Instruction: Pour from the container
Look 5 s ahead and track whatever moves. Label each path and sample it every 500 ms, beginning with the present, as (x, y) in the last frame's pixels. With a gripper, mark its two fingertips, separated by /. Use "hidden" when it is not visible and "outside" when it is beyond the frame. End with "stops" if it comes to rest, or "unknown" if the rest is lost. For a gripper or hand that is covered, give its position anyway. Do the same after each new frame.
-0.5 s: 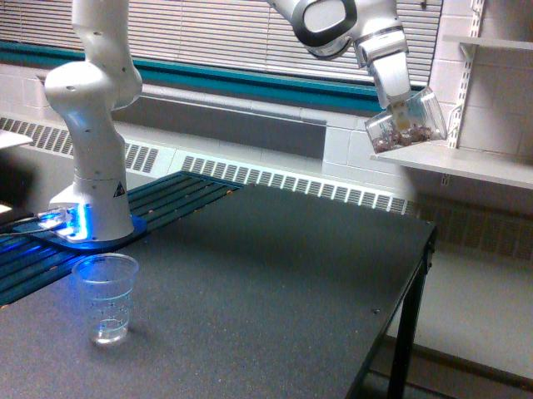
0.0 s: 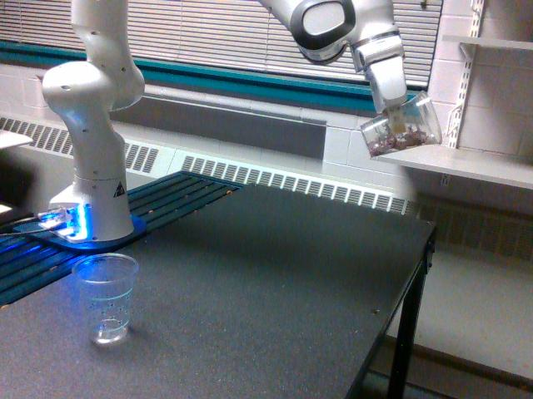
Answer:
clear plastic container: (401, 126) (356, 142) (311, 157) (266, 172) (216, 185) (182, 190) (151, 197) (129, 197) (120, 200) (113, 206) (110, 210)
red and white wrapped candies: (399, 142) (353, 156) (307, 170) (261, 184) (212, 196) (177, 200) (143, 206) (122, 204) (113, 207) (107, 211) (105, 216)
gripper: (397, 134)/(396, 134) (375, 143)/(375, 144) (326, 163)/(327, 163) (269, 176)/(271, 177) (216, 187)/(219, 188) (179, 191)/(183, 192) (146, 198)/(151, 199) (126, 196)/(131, 197) (117, 197)/(122, 198) (111, 203)/(115, 204) (109, 207)/(114, 208)

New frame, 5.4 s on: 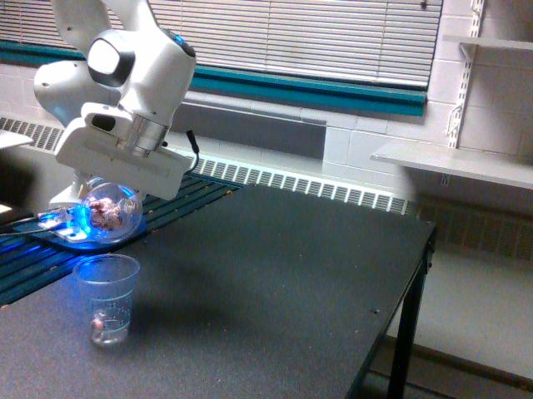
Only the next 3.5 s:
clear plastic container: (109, 210) (108, 209) (109, 206) (109, 204) (109, 203) stops
red and white wrapped candies: (104, 214) (105, 212) (107, 210) (109, 212) (107, 284) (106, 330) stops
gripper: (108, 206)/(113, 207) (107, 203)/(111, 204) (110, 198)/(115, 200) (110, 198)/(114, 200) (110, 197)/(114, 199) (110, 196)/(114, 198) stops

